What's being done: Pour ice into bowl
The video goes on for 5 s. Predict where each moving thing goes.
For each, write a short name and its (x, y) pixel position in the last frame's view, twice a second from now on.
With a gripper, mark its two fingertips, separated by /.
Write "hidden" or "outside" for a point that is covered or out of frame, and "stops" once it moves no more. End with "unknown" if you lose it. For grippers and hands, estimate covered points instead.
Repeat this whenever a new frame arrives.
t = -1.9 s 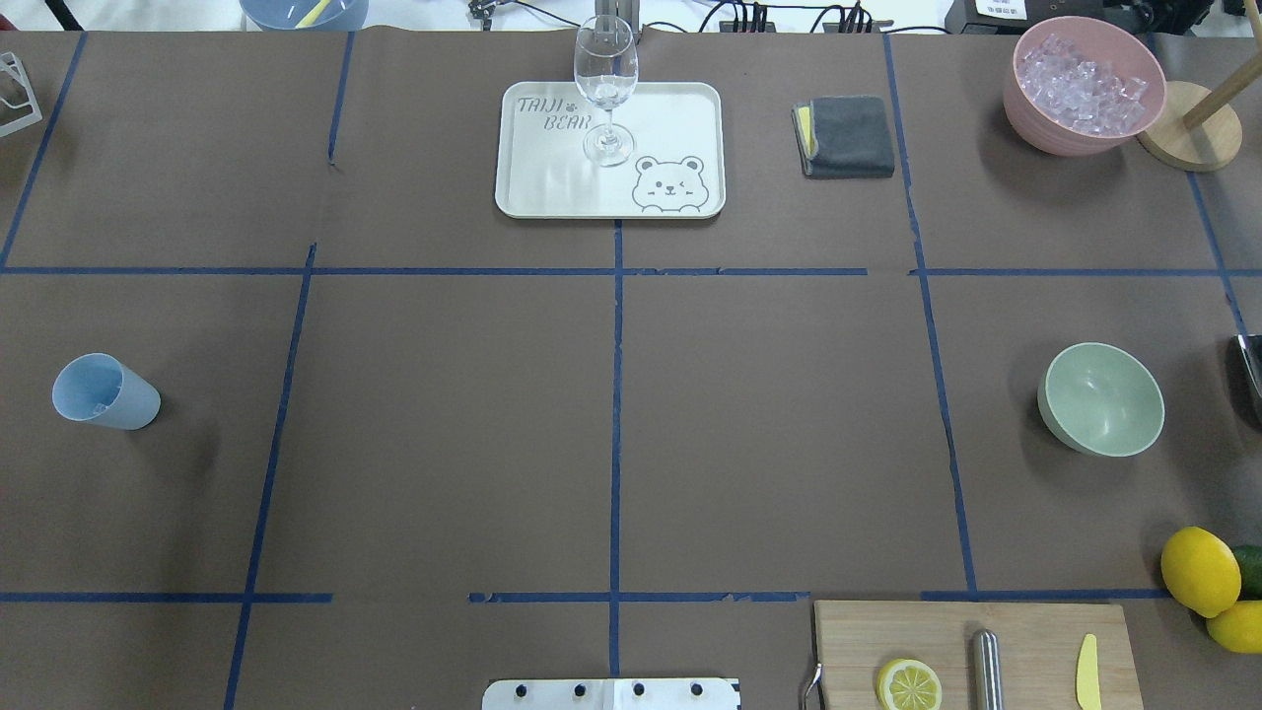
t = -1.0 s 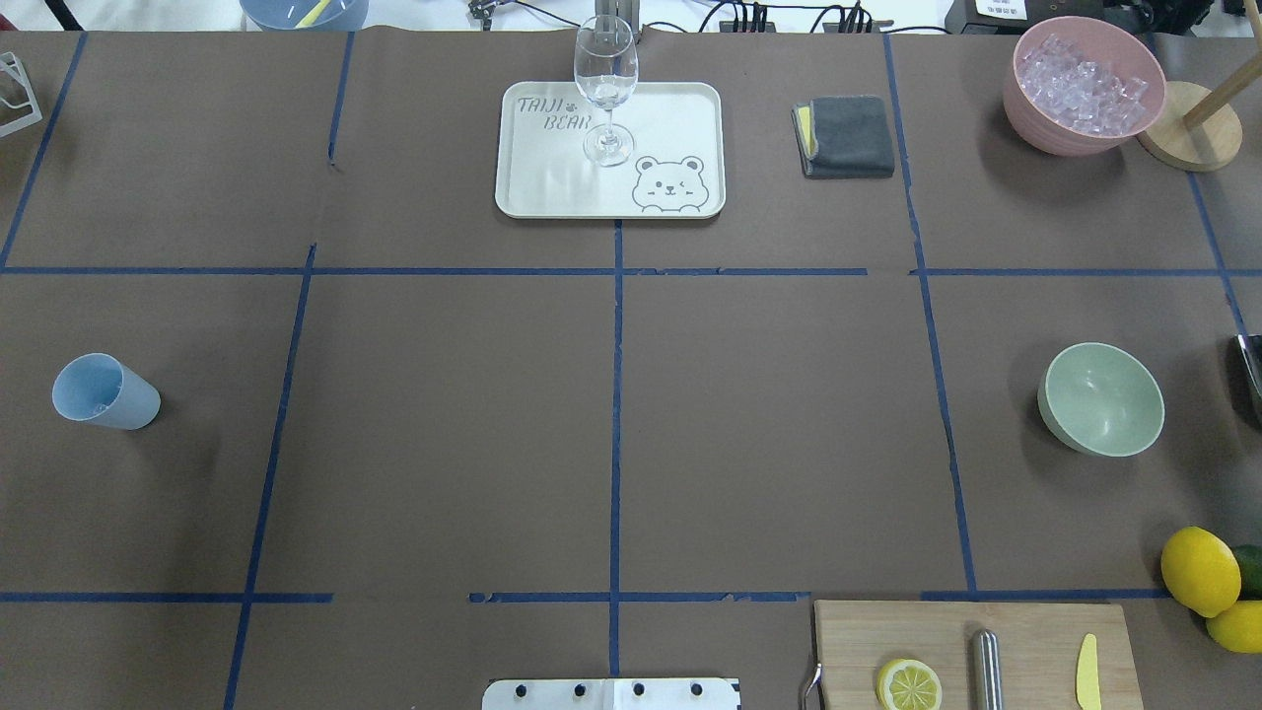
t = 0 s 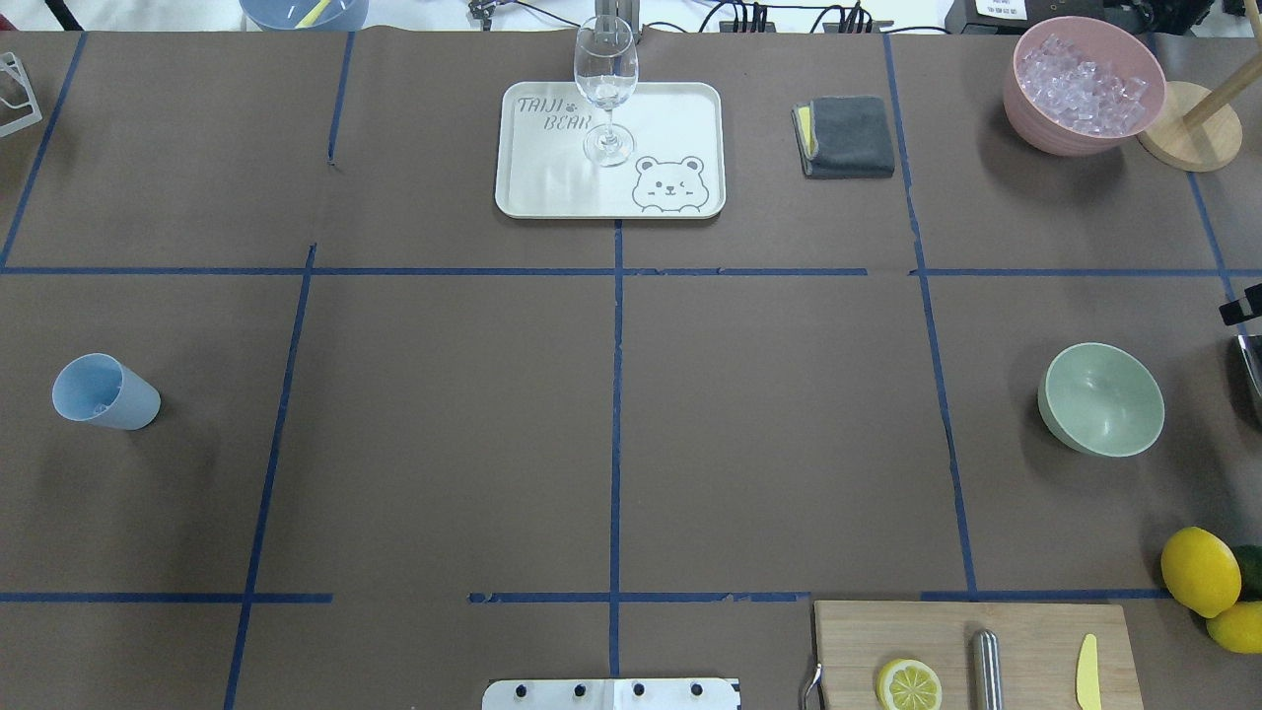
green bowl: (1100, 398) (1100, 398) (1100, 398) (1084, 396) (969, 376) (855, 356) (753, 343) (576, 364) (509, 408) stops
robot's left gripper: outside outside outside outside outside outside outside outside outside outside/(33, 316) (18, 341)/(81, 359)
robot's right gripper: (1234, 315)/outside (1145, 347)/(1209, 342) (1113, 379)/(1178, 376) (1118, 392)/(1176, 389) (1128, 386)/(1140, 386) (1018, 350)/(1021, 351) (763, 366)/(767, 367) (601, 385)/(604, 386) (562, 412)/(570, 414) (541, 364)/(602, 381) (674, 278)/(746, 305)

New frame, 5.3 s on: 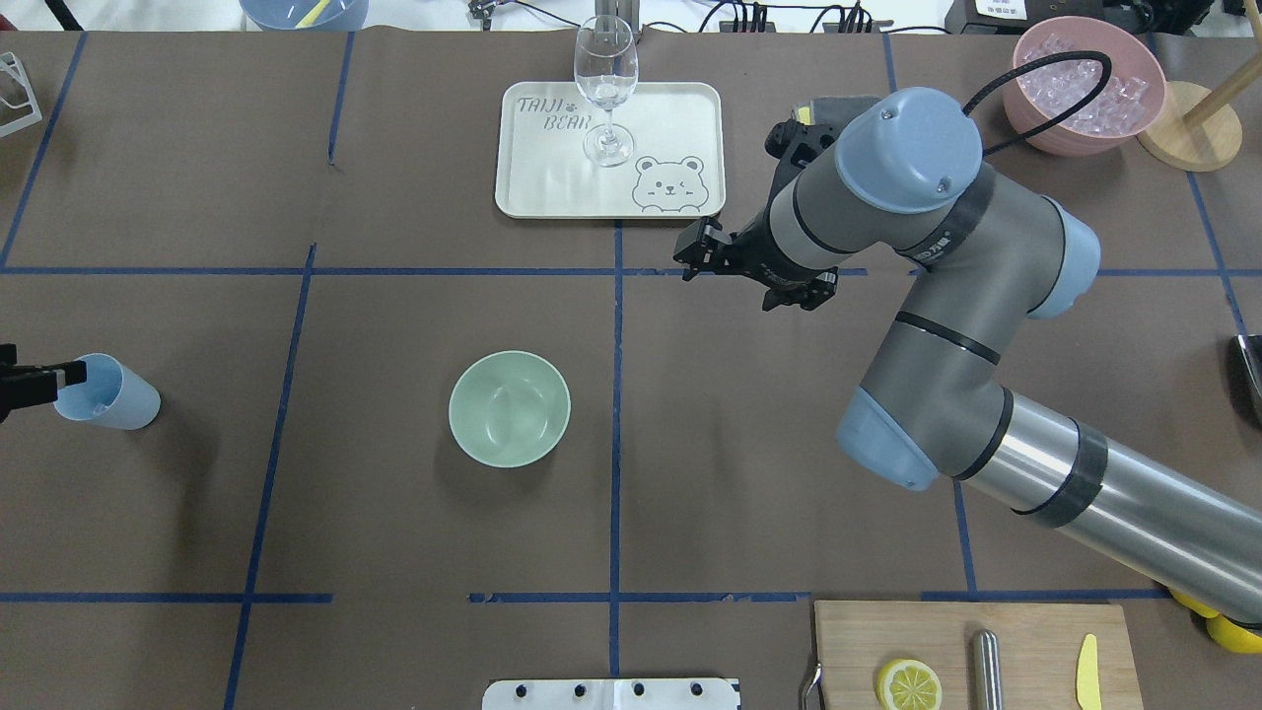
light blue cup: (107, 392) (107, 392) (107, 392) (107, 392) (107, 392) (107, 392) (107, 392) (104, 390) (99, 383) (129, 351) (189, 313)
robot's left gripper: (22, 380)/(91, 392) (24, 397)/(98, 399) (10, 407)/(87, 406) (44, 408)/(121, 411) (51, 411)/(131, 417) (78, 414)/(155, 422) (67, 396)/(143, 401) (80, 386)/(156, 389) (77, 374)/(152, 376) (104, 358)/(161, 364) (186, 288)/(245, 308)
robot's right gripper: (705, 270)/(777, 297) (709, 270)/(781, 296) (711, 272)/(783, 297) (712, 271)/(785, 295) (758, 207)/(831, 240) (827, 155)/(901, 195) (909, 171)/(992, 195) (923, 176)/(1010, 197) stops

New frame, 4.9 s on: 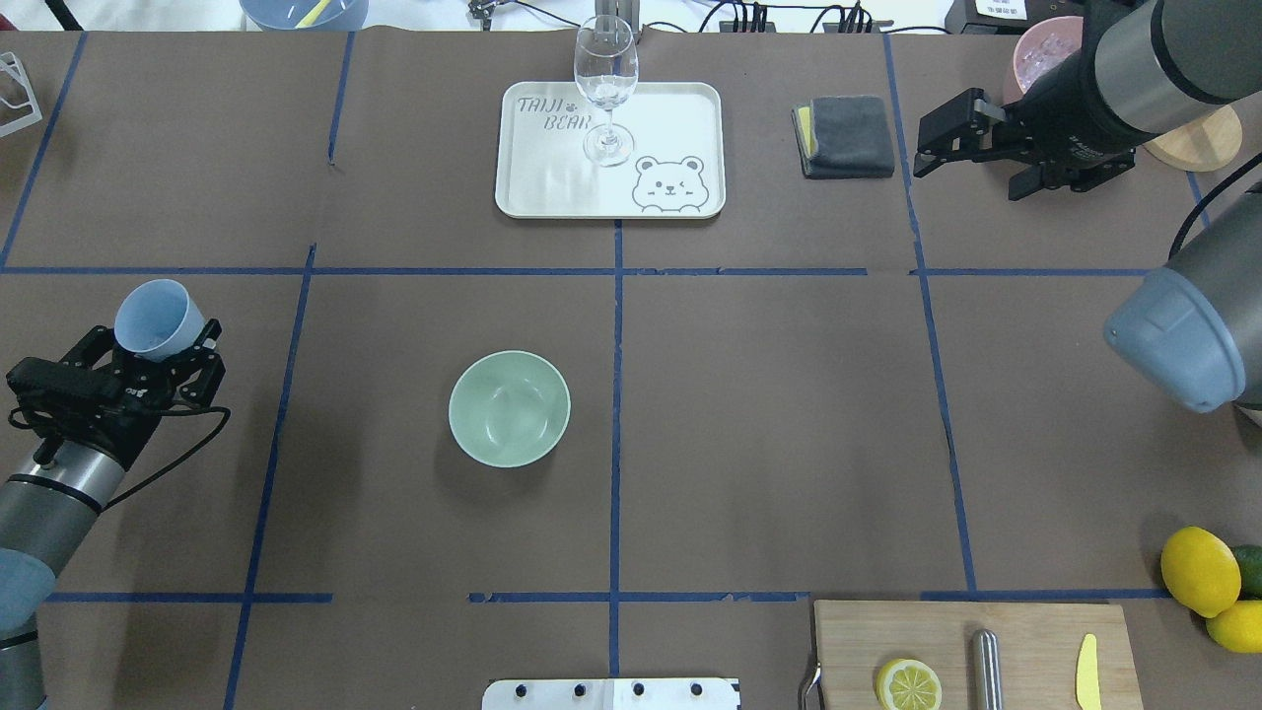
light blue cup: (162, 321) (271, 297) (378, 287) (430, 295) (429, 315) (428, 335) (427, 348) (413, 344) (374, 335) (321, 325) (252, 325)
ice cubes: hidden (273, 310) (371, 295) (430, 306) (461, 346) (492, 387) (514, 415) stops
robot's left gripper: (158, 306)/(216, 321) (268, 260)/(326, 294) (363, 243)/(409, 287) (412, 238)/(428, 283) (427, 274)/(425, 312) (443, 304)/(424, 334) (450, 310)/(420, 334) (430, 299)/(411, 326) (388, 289)/(389, 322) (317, 270)/(331, 308) (235, 283)/(272, 325)
robot's right gripper: (919, 169)/(1006, 190) (923, 172)/(1010, 193) (928, 174)/(1015, 195) (952, 186)/(1038, 211) (961, 193)/(1047, 221) (965, 197)/(1050, 227) (966, 199)/(1051, 229) (968, 201)/(1054, 230) (968, 194)/(1054, 222) (970, 187)/(1056, 215) (963, 179)/(1050, 206)

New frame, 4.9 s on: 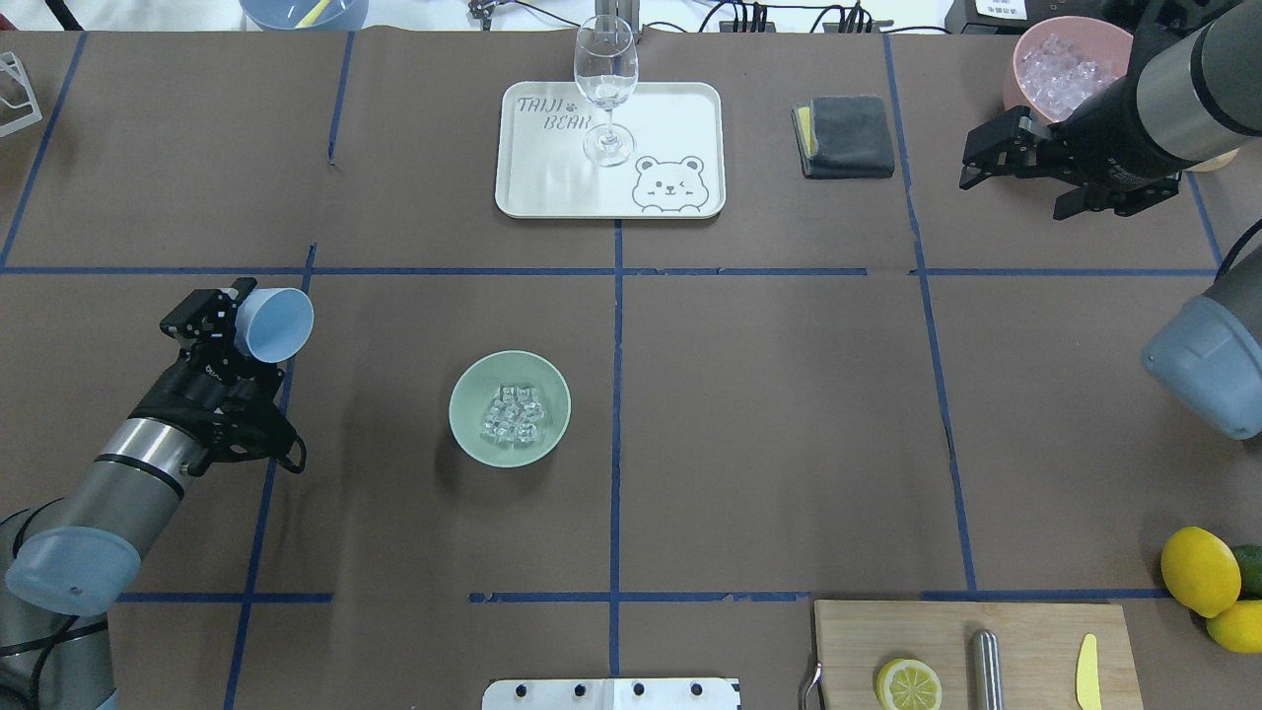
light blue cup: (270, 325) (206, 325) (120, 331) (92, 346) (75, 351) (96, 365) (104, 372) (106, 377) (110, 383) stops
robot's left gripper: (255, 276)/(284, 318) (186, 294)/(240, 329) (111, 313)/(174, 331) (91, 336)/(150, 339) (70, 344)/(129, 344) (97, 359)/(155, 359) (99, 360)/(156, 361) (98, 363)/(155, 364) (93, 375)/(172, 381) (81, 420)/(155, 437) (68, 466)/(133, 504)
robot's right gripper: (966, 182)/(1053, 209) (959, 169)/(1047, 197) (961, 165)/(1049, 193) (964, 160)/(1052, 187) (969, 157)/(1057, 184) (970, 158)/(1058, 185) (971, 160)/(1059, 187) (972, 160)/(1060, 187) (970, 158)/(1059, 186) stops

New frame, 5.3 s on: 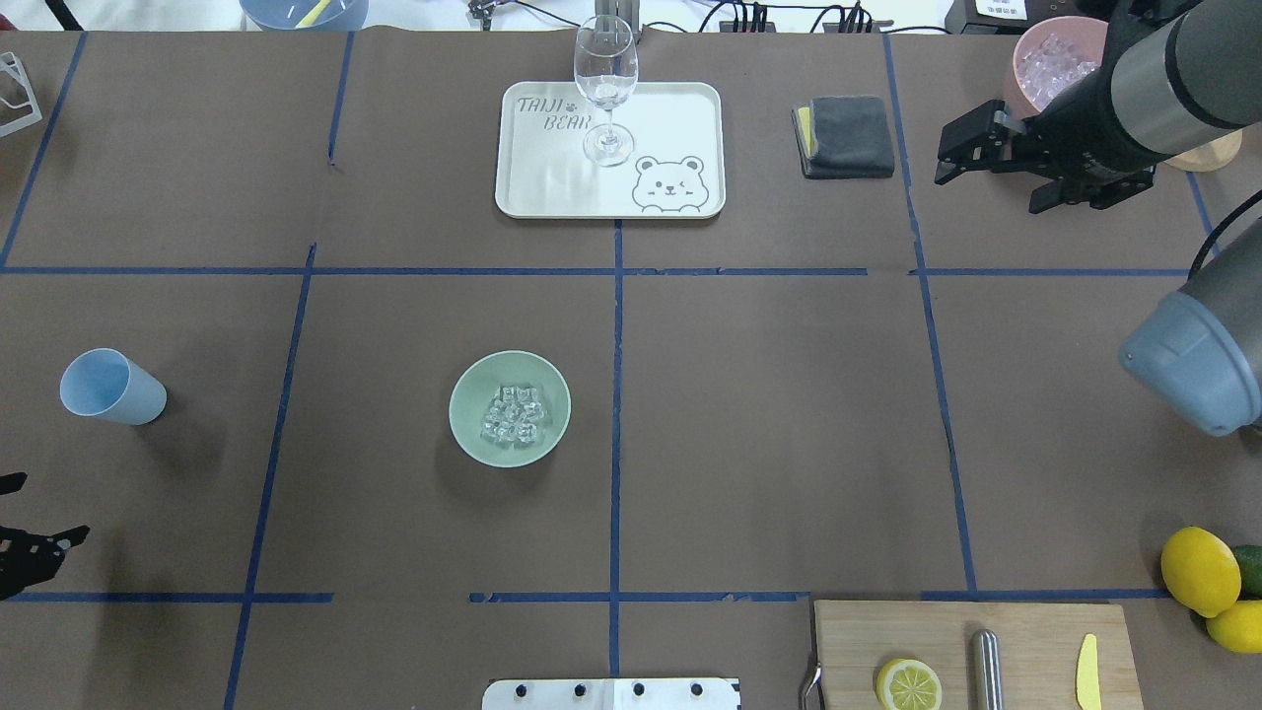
green bowl: (509, 408) (509, 408) (509, 408) (509, 408) (509, 408) (509, 408) (509, 408) (527, 396) (643, 327) (921, 314) (994, 329)
ice cubes: (513, 414) (513, 414) (513, 414) (513, 414) (513, 414) (513, 414) (513, 414) (530, 405) (635, 343) (903, 331) (973, 346)
robot's left gripper: (29, 481)/(87, 531) outside/(16, 484) outside outside outside outside outside outside outside outside outside
robot's right gripper: (943, 175)/(1030, 201) (848, 222)/(933, 248) (732, 269)/(815, 295) (613, 331)/(687, 356) (540, 392)/(614, 411) (540, 406)/(613, 423) (543, 410)/(599, 423) (565, 417)/(570, 418) (688, 353)/(692, 354) (974, 315)/(977, 315) (1105, 354)/(1109, 354)

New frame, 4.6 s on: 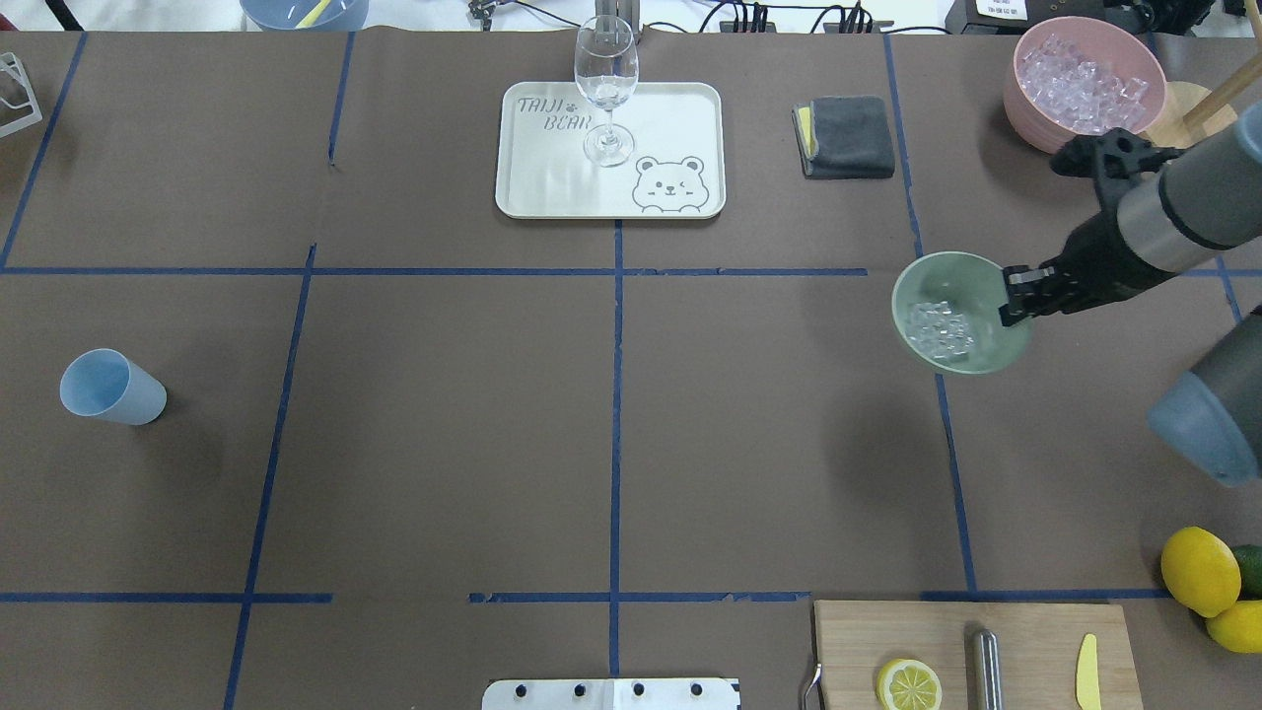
green bowl: (960, 312) (999, 332) (1038, 353) (1060, 368) (1057, 374) stops
ice cubes: (941, 329) (979, 349) (1017, 368) (1038, 381) (1035, 387) stops
robot's right gripper: (1008, 320)/(1012, 320) (1107, 357)/(1110, 356) (1101, 364)/(1104, 363) (1095, 373)/(1098, 373) (1085, 381)/(1094, 380) (1088, 322)/(1144, 321) (1164, 235)/(1231, 238) outside outside stops

